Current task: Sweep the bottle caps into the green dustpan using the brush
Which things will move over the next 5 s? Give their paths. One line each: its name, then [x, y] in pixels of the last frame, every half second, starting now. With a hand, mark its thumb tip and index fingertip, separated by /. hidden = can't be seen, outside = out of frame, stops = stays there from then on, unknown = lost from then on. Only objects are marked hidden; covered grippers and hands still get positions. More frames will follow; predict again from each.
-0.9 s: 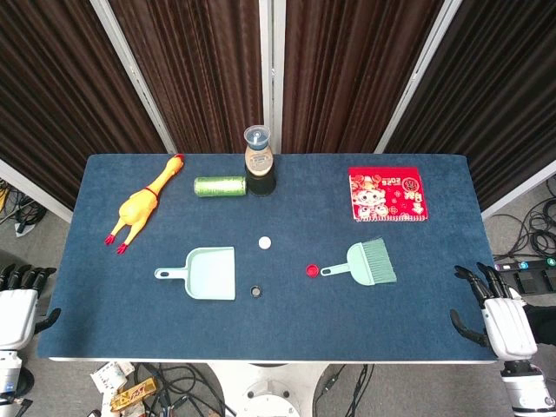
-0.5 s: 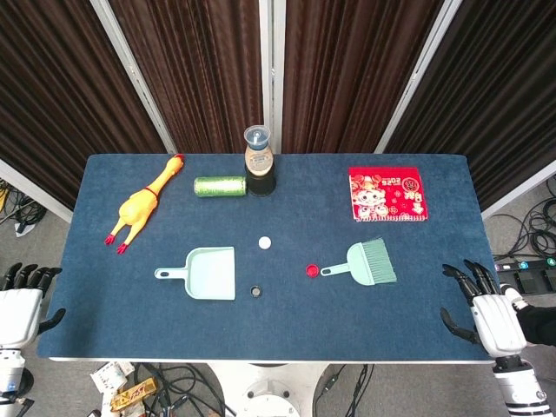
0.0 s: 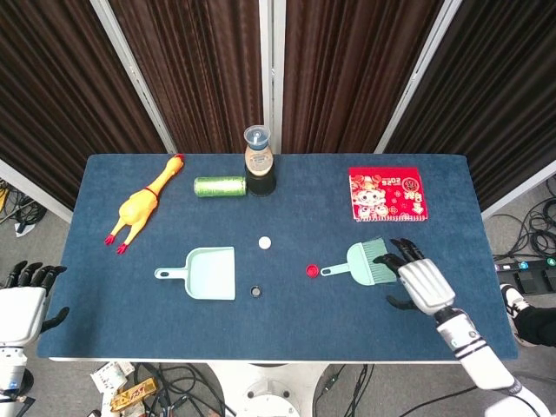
green hand brush: [365, 263] [365, 263] [365, 263] [365, 263] [366, 260] [376, 246] [381, 238] [381, 239] [378, 243] [338, 246] [311, 254]
left robot hand: [68, 308]/[66, 268] [69, 308]/[67, 268] [69, 309]/[67, 269] [69, 309]/[67, 270] [75, 302]/[74, 262] [121, 283]/[127, 248] [153, 283]/[163, 252] [168, 280]/[176, 256] [172, 279]/[179, 258] [176, 277]/[183, 257] [182, 278]/[190, 257]
right robot hand: [387, 298]/[374, 261] [347, 280]/[331, 256] [341, 276]/[328, 258] [338, 274]/[325, 259] [339, 274]/[325, 260] [352, 257]/[341, 239] [364, 246]/[355, 224] [365, 246]/[357, 225] [362, 249]/[353, 229] [323, 251]/[313, 233] [296, 260]/[286, 242]

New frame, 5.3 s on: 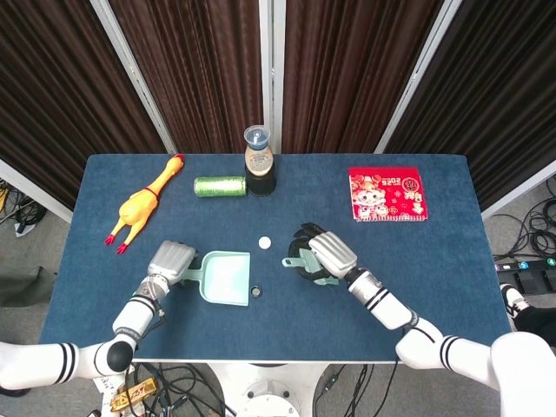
green dustpan: [217, 278] [226, 278] [230, 279] [226, 272] [221, 262] [223, 258] [227, 260] [236, 264] [247, 265] stops
green hand brush: [314, 265] [293, 272] [271, 279] [272, 269] [280, 254] [267, 254] [245, 262] [243, 263] [275, 254] [338, 253] [345, 259]
black bottle cap: [256, 291] [262, 291] hidden hidden [251, 278] [249, 273] [244, 277] [238, 282] [249, 282] stops
white bottle cap: [265, 242] [265, 242] hidden hidden hidden hidden hidden hidden hidden [250, 255] [250, 255]
left robot hand: [188, 281]/[196, 259] [196, 281]/[205, 259] [201, 281]/[210, 260] [197, 276]/[205, 256] [190, 270]/[197, 250] [192, 267]/[199, 246] [196, 269]/[204, 249] [204, 272]/[212, 251] [215, 272]/[225, 245] [217, 269]/[228, 227] [163, 259]/[165, 213]
right robot hand: [299, 270]/[289, 253] [278, 277]/[270, 261] [254, 283]/[248, 269] [255, 272]/[248, 257] [261, 256]/[255, 241] [249, 259]/[240, 244] [228, 265]/[220, 252] [226, 266]/[219, 252] [260, 256]/[254, 241] [324, 257]/[309, 236] [365, 265]/[349, 226]

